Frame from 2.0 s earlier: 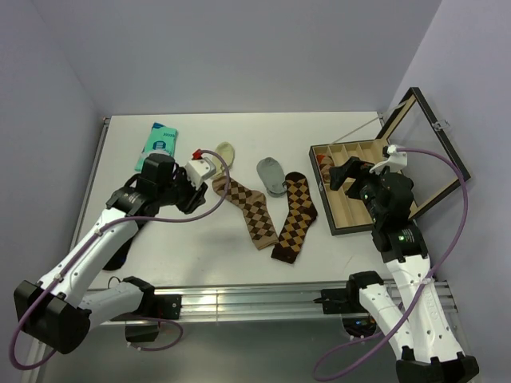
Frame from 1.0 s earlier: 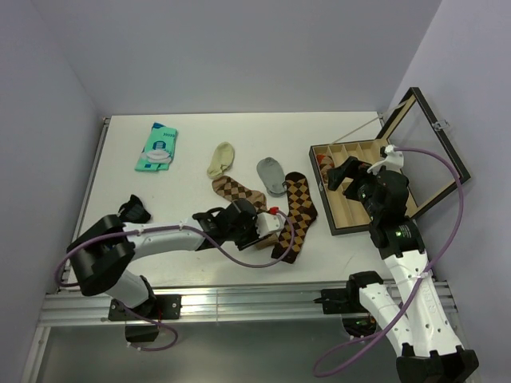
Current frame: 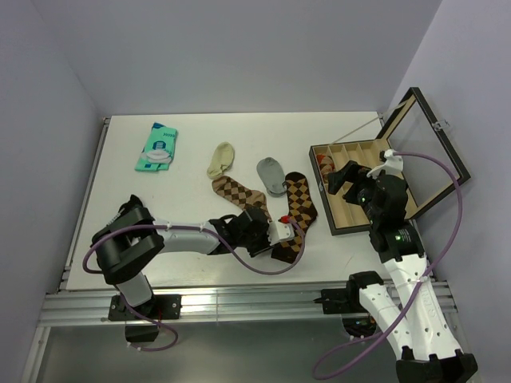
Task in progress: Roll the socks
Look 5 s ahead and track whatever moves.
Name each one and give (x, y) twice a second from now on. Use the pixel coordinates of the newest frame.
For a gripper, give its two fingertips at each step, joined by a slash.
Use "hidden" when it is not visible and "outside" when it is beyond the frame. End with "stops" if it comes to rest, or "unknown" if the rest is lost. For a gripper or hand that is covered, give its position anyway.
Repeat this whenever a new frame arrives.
tan argyle sock: (249, 208) (248, 206) (244, 203) (244, 204) (245, 205) (242, 203) (236, 217) stops
robot's left gripper: (268, 242)/(269, 248) (264, 239)/(266, 246) (258, 234)/(261, 241) (256, 231)/(259, 240) (261, 240)/(261, 240) (241, 239)/(241, 239) (223, 250)/(223, 250) (227, 246)/(227, 246) stops
robot's right gripper: (330, 174)/(355, 181) (331, 174)/(355, 181) (331, 174)/(356, 181) (330, 176)/(355, 183) (330, 177)/(355, 183) (317, 182)/(339, 184) (269, 220)/(289, 211) (237, 249)/(254, 234) (229, 249)/(241, 238) (218, 248)/(227, 239) (226, 253)/(231, 246)

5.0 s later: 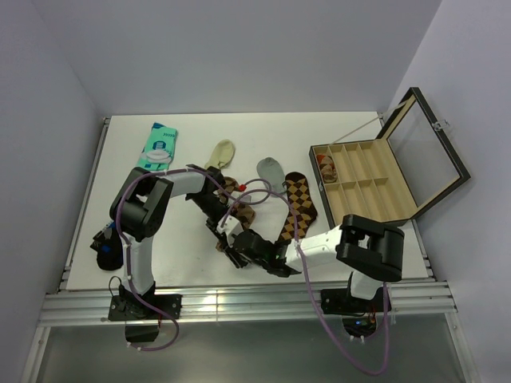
robot's left gripper: (229, 245)/(229, 245) (229, 245)/(229, 245) (229, 245)/(229, 245) (228, 244)/(229, 246) (225, 227)/(227, 230) (209, 213)/(212, 218) (221, 230)/(222, 245) (233, 235)/(233, 253) (234, 241)/(233, 254) (235, 245)/(235, 248) (235, 253)/(235, 255)
robot's right gripper: (226, 254)/(232, 247) (226, 251)/(233, 242) (229, 252)/(237, 241) (230, 248)/(232, 245) (235, 251)/(236, 250) (230, 252)/(232, 251) (236, 249)/(237, 248) (237, 249)/(239, 249) (238, 249)/(239, 248) (240, 249)/(242, 249) (251, 235)/(261, 234)

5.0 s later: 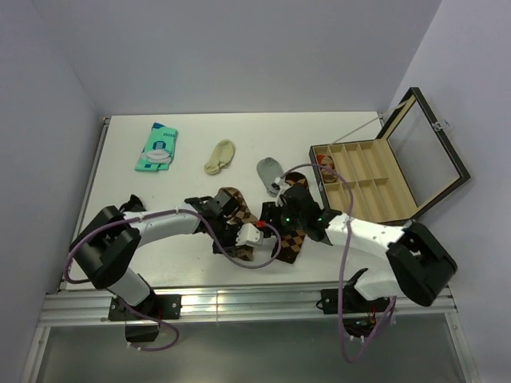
tan argyle sock: (241, 223) (239, 224) (232, 231) (230, 233) stops
robot's left gripper: (235, 253)/(234, 255) (231, 253)/(231, 255) (226, 262)/(226, 263) (224, 265)/(224, 265) (223, 265)/(223, 266) (222, 265)/(222, 266) (222, 259)/(222, 261) (218, 234)/(219, 238) (212, 218)/(214, 225) (224, 235)/(224, 251) (232, 252)/(229, 267)
robot's right gripper: (252, 233)/(263, 232) (263, 234)/(274, 231) (243, 263)/(252, 254) (230, 267)/(237, 257) (227, 270)/(232, 262) (224, 267)/(229, 261) (225, 266)/(227, 263) (227, 267)/(229, 265) (235, 265)/(237, 264) stops

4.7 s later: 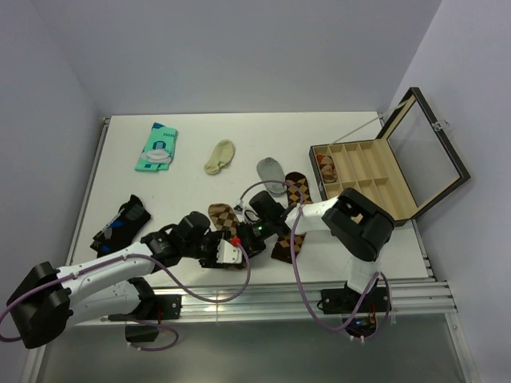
tan argyle sock: (228, 234) (228, 233) (231, 234) (235, 237) (236, 243) (227, 250) (226, 249) (226, 248) (226, 246) stops
robot's left gripper: (228, 243)/(227, 259) (232, 255)/(229, 270) (235, 255)/(234, 262) (234, 260)/(233, 266) (232, 263)/(230, 266) (223, 271)/(222, 273) (222, 271)/(221, 273) (222, 270)/(221, 272) (221, 268)/(220, 270) (223, 232)/(224, 236) (209, 215)/(210, 217)
robot's right gripper: (234, 262)/(236, 262) (235, 261)/(237, 261) (236, 258)/(240, 258) (251, 233)/(263, 232) (263, 247)/(273, 243) (237, 272)/(248, 260) (225, 278)/(235, 263) (219, 279)/(228, 265) (222, 274)/(226, 268) (223, 272)/(226, 266) (227, 268)/(230, 263)

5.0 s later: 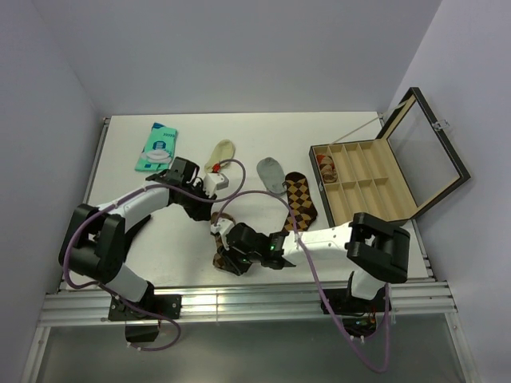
robot's left gripper: (209, 216)/(210, 218) (212, 212)/(214, 214) (194, 178)/(198, 183) (211, 231)/(211, 246) (221, 247)/(219, 261) (224, 247)/(222, 260) (226, 248)/(225, 257) (229, 253)/(229, 253) (230, 255)/(230, 255) (227, 255)/(227, 255) (223, 262)/(223, 262)
robot's right gripper: (227, 268)/(230, 264) (227, 267)/(231, 263) (226, 262)/(230, 260) (226, 255)/(230, 255) (225, 255)/(229, 255) (225, 255)/(229, 255) (226, 255)/(230, 255) (232, 248)/(244, 247) (262, 226)/(276, 226) (251, 251)/(264, 242) (235, 263)/(248, 247)

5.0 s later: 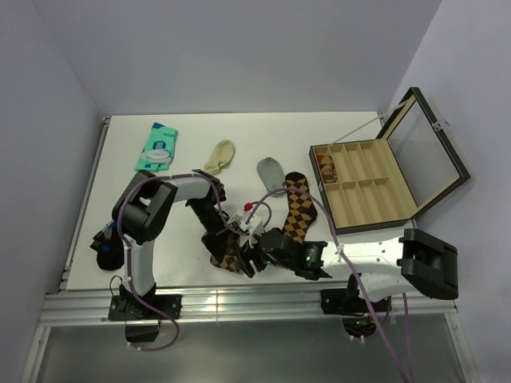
tan argyle sock: (228, 247) (227, 246) (226, 246) (227, 245) (225, 243) (222, 239) (220, 236) (220, 235) (223, 235) (229, 237) (229, 239)
robot's left gripper: (223, 262)/(223, 262) (222, 262)/(222, 262) (222, 261)/(222, 261) (225, 247)/(224, 252) (220, 216)/(222, 223) (207, 203)/(210, 213) (212, 230)/(213, 247) (218, 237)/(218, 255) (218, 244)/(217, 253) (224, 248)/(223, 256) (225, 244)/(224, 250)
robot's right gripper: (235, 263)/(247, 248) (228, 270)/(238, 253) (228, 265)/(231, 260) (228, 261)/(231, 257) (228, 261)/(231, 258) (223, 254)/(226, 251) (224, 250)/(228, 248) (224, 250)/(228, 249) (224, 251)/(228, 250) (246, 249)/(257, 246) (260, 238)/(271, 233)

